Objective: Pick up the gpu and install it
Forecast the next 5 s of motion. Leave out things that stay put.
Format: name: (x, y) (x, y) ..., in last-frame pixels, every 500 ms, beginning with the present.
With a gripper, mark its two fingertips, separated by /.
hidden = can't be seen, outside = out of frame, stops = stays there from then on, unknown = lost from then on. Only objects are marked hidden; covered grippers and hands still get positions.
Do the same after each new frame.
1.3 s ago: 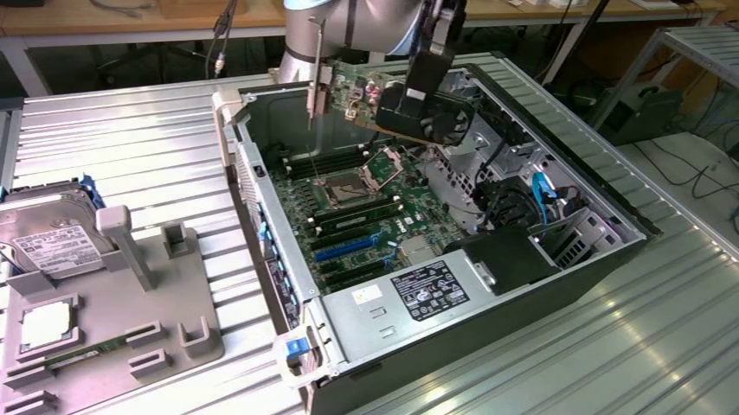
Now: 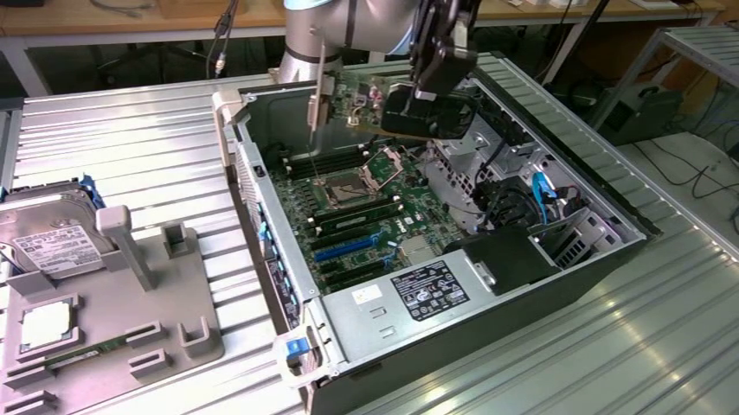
green graphics card with black cooler: (393, 106) (394, 107) (395, 108) (397, 109) (398, 111) (400, 112) (402, 114) (404, 117) (406, 120) stops
gripper: (412, 104)/(414, 114) (413, 104)/(416, 114) (414, 104)/(418, 115) (415, 105)/(419, 116) (417, 106)/(421, 117) (418, 108)/(423, 118) (419, 109)/(425, 119) (421, 111)/(427, 122) stops

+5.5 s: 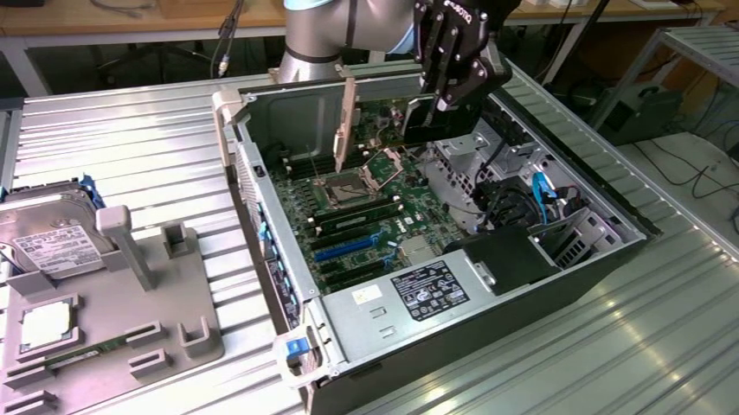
green graphics card with black cooler: (410, 121) (410, 121) (409, 122) (406, 123) (404, 127) (401, 131) (399, 136) (394, 142) (388, 147) (384, 151) (380, 154)
gripper: (425, 113)/(432, 123) (425, 113)/(432, 123) (425, 113)/(432, 123) (422, 115)/(429, 125) (418, 118)/(425, 129) (416, 121)/(424, 131) (415, 125)/(422, 135) (410, 131)/(418, 142) (403, 137)/(411, 148) (399, 141)/(406, 152) (396, 146)/(403, 156)

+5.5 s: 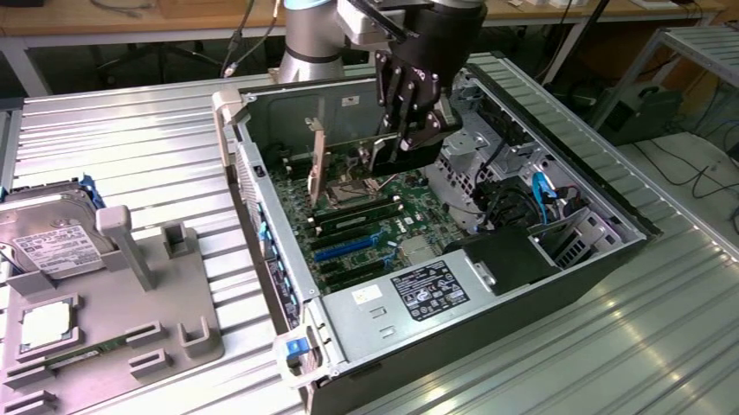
green graphics card with black cooler: (376, 158) (372, 161) (368, 165) (363, 168) (359, 172) (357, 177) (354, 181) (353, 185) (353, 187) (353, 190) (352, 194)
gripper: (391, 149)/(398, 159) (387, 152)/(394, 163) (382, 156)/(388, 166) (380, 159)/(387, 169) (374, 164)/(380, 174) (372, 170)/(378, 180) (368, 174)/(375, 184) (368, 177)/(374, 187) (368, 179)/(374, 189) (368, 182)/(374, 192) (367, 186)/(373, 196)

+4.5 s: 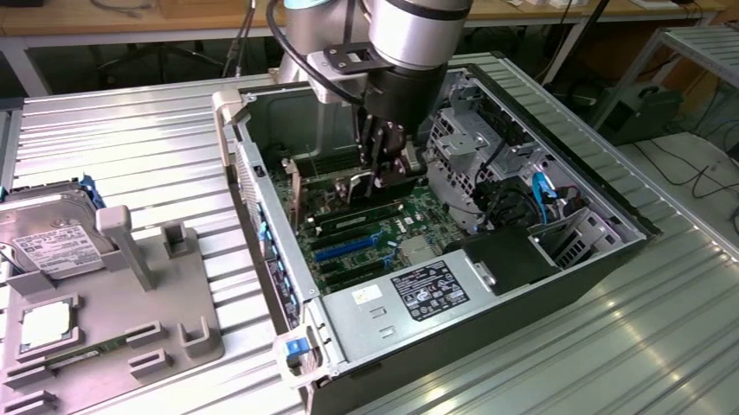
green graphics card with black cooler: (353, 190) (352, 194) (352, 197) (351, 201) (351, 205) (351, 207) (351, 210) (350, 212) (350, 215) stops
gripper: (368, 182)/(374, 192) (367, 186)/(373, 196) (365, 191)/(371, 201) (365, 194)/(370, 205) (364, 199)/(370, 209) (365, 202)/(371, 212) (365, 205)/(371, 215) (364, 207)/(370, 218) stops

